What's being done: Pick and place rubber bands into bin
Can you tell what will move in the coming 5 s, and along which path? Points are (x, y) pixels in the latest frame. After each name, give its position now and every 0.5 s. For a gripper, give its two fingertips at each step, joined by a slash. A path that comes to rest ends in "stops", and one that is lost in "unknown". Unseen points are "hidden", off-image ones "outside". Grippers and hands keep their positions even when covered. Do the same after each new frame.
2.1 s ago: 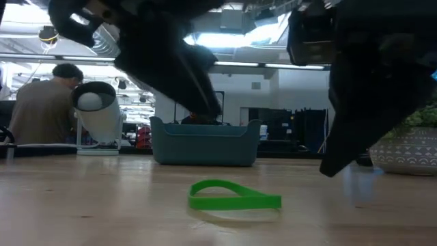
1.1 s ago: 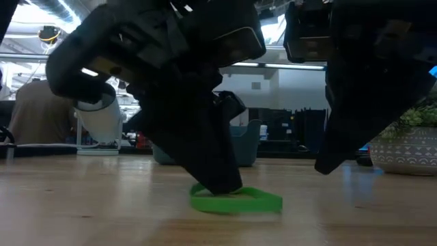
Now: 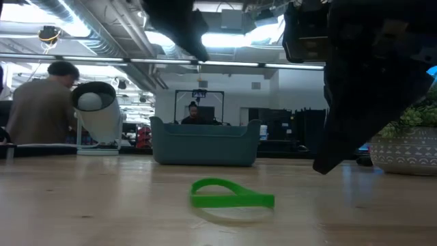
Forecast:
green rubber band: (230, 194) (230, 194) (230, 194) (230, 194) (230, 194) (230, 194) (230, 194) (229, 194) (228, 195) (224, 175) (211, 93)
robot's left gripper: (203, 62)/(203, 62) (215, 108)/(215, 108) (210, 131)/(209, 131) (219, 118)/(213, 118) (222, 84)/(210, 82) (226, 151)/(210, 158) (223, 185)/(209, 191) (226, 148)/(215, 149) (223, 179)/(206, 183) (228, 188)/(227, 189) (211, 53)/(211, 53)

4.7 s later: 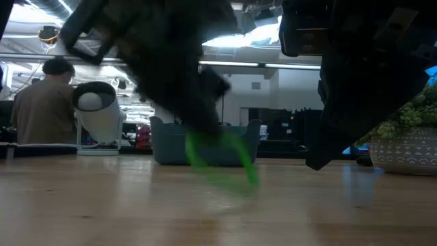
green rubber band: (222, 163) (204, 47) (201, 126) (203, 144) stops
robot's left gripper: (216, 147)/(216, 147) (213, 44)/(213, 44) (199, 125)/(199, 125) (198, 118)/(198, 116) (148, 80)/(147, 78) (105, 76)/(105, 76) (106, 61)/(106, 61) (109, 53)/(108, 53) stops
robot's right gripper: (312, 171)/(312, 171) (312, 171)/(312, 171) (309, 169)/(309, 169) (302, 164)/(302, 164) (293, 161)/(294, 161) (235, 144)/(236, 144) (242, 90)/(242, 90) (277, 64)/(277, 64) (324, 39)/(324, 39) (351, 27)/(351, 27) outside

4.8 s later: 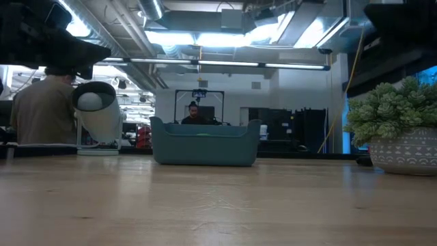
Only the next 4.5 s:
robot's right gripper: (369, 7)/(369, 7) outside outside stops

